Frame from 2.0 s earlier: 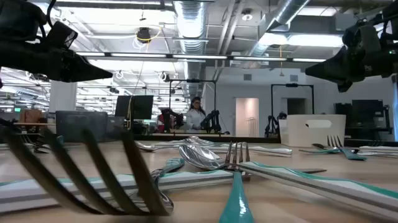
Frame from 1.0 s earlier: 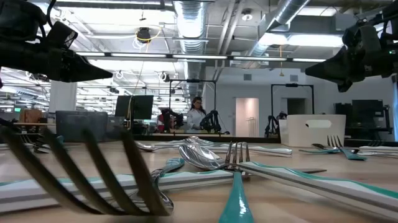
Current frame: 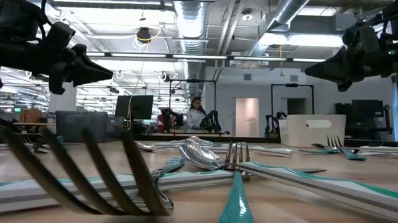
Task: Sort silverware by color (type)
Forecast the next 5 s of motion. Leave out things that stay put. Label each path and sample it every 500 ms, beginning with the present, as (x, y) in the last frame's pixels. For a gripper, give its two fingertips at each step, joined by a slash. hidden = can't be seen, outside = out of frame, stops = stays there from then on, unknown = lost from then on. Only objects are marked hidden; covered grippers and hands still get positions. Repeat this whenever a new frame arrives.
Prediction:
robot's left gripper: (112, 75)/(111, 77) (112, 72)/(112, 70) (113, 60)/(114, 58) (111, 69)/(112, 67) (111, 78)/(112, 75) (109, 78)/(111, 77) stops
robot's right gripper: (305, 72)/(305, 72) (299, 65)/(300, 66) (269, 62)/(270, 63) (238, 96)/(240, 96) (211, 120)/(218, 120) (209, 135)/(214, 135) (221, 137)/(225, 137) (231, 148)/(233, 148) (243, 137)/(245, 137) (237, 148)/(245, 147) (243, 149)/(244, 149)

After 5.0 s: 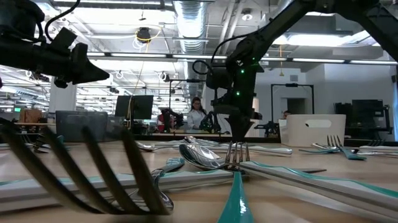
teal-handled utensil: (233, 144) (236, 144) (236, 144) (236, 144) (236, 144) (236, 144) (236, 144) (236, 144) (236, 144) (237, 142) (238, 136)
robot's left gripper: (107, 78)/(109, 77) (106, 78)/(109, 77) (107, 78)/(109, 77) (108, 78)/(110, 77) (106, 78)/(109, 77) (105, 78)/(107, 78) (105, 75)/(108, 74) (106, 71)/(108, 70) (107, 68)/(109, 66) (107, 72)/(109, 71) (106, 79)/(108, 78)
robot's right gripper: (243, 149)/(244, 149) (246, 146)/(246, 146) (238, 117)/(238, 117) (242, 109)/(242, 109) (246, 101)/(246, 101) (263, 96)/(263, 96) (279, 91)/(279, 92) (259, 96)/(262, 97) (238, 123)/(242, 123) (232, 139)/(237, 138) (239, 151)/(240, 150)

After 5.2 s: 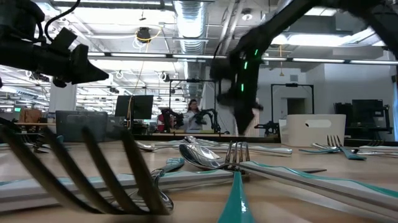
teal-handled utensil: (239, 134) (259, 121) (279, 108) (295, 98) hidden hidden hidden hidden hidden hidden hidden
robot's left gripper: (106, 79)/(108, 78) (106, 78)/(108, 77) (111, 69)/(112, 67) (112, 65)/(113, 63) (111, 69)/(113, 66) (113, 72)/(113, 69) (110, 42)/(108, 37) (112, 42)/(110, 37) (115, 60)/(115, 56) (113, 72)/(114, 70) (111, 87)/(113, 85)
robot's right gripper: (240, 134)/(240, 134) (248, 94)/(248, 94) (271, 93)/(272, 93) (299, 103)/(299, 102) (300, 112)/(309, 110) (298, 78)/(305, 82) (326, 84)/(331, 88) (342, 104)/(349, 105) (371, 126)/(373, 126) (397, 126)/outside (367, 128)/(371, 127)

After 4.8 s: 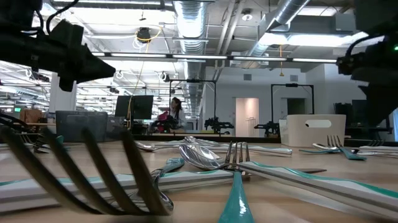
white-handled spoon: (359, 149) (359, 149) (359, 149) (359, 129) (374, 119) (294, 103) (238, 99) (221, 92) (211, 84) (207, 81) (158, 86)
teal-handled fork: (346, 151) (346, 151) (345, 151) (343, 140) (331, 154) (330, 162) stops
teal-handled fork: (338, 149) (338, 149) (338, 149) (327, 133) (302, 150) (294, 158) stops
robot's left gripper: (113, 75)/(115, 73) (111, 88)/(113, 85) (111, 89)/(113, 87) (113, 83)/(114, 81) (117, 72)/(118, 70) (126, 60)/(127, 57) (159, 62)/(163, 59) (175, 68)/(180, 64) (175, 65)/(179, 61) (177, 66)/(177, 66) (141, 57)/(141, 57)
robot's right gripper: (371, 125)/(375, 124) (337, 126)/(341, 127) (365, 154)/(365, 151) (374, 137)/(373, 136) (388, 119)/(388, 119) (280, 106)/(281, 106) (229, 99)/(230, 98) (208, 86)/(209, 85) (202, 79)/(203, 78) (200, 78)/(201, 77) (204, 90)/(211, 86)

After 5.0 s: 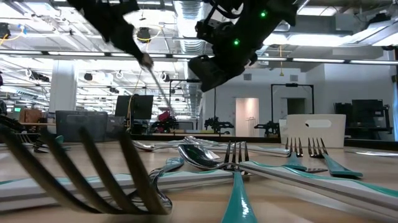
white-handled spoon: (158, 86) (111, 78) (96, 91) hidden hidden hidden hidden hidden hidden hidden hidden
robot's left gripper: (141, 57)/(141, 57) (108, 55)/(108, 55) (98, 84)/(98, 84) (95, 105)/(95, 106) (102, 93)/(105, 94) (132, 71)/(134, 66) (142, 68)/(141, 63) (151, 62)/(150, 57) (150, 72)/(150, 68) (148, 77)/(149, 73) (147, 81)/(148, 77)
robot's right gripper: (204, 90)/(211, 86) (203, 92)/(211, 88) (203, 96)/(210, 92) (205, 102)/(213, 99) (225, 112)/(232, 108) (260, 113)/(266, 112) (302, 98)/(307, 102) outside outside outside outside

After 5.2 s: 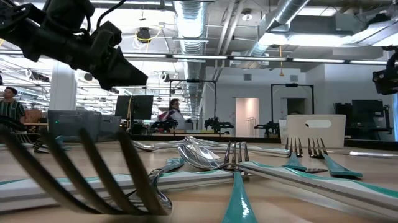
knife with white and teal handle: (387, 155) (352, 132) (296, 94) (258, 60) (254, 57) (250, 52) (245, 59) (190, 59) (92, 37) (25, 43) hidden
robot's left gripper: (146, 83)/(147, 80) (143, 89)/(144, 86) (166, 75)/(165, 69) (204, 58)/(206, 53) (224, 29)/(227, 23) (226, 31)/(231, 26) (228, 30)/(230, 28) (190, 41)/(190, 41) (105, 5)/(105, 5) (54, 14)/(54, 14) outside
robot's right gripper: outside (364, 135)/(366, 136) (293, 91)/(294, 92) (258, 60)/(260, 61) (254, 59)/(255, 60) (252, 55)/(253, 55) (251, 57)/(252, 57) (245, 58)/(248, 58) (245, 71)/(248, 72) (251, 80)/(254, 81) (249, 79)/(252, 80)

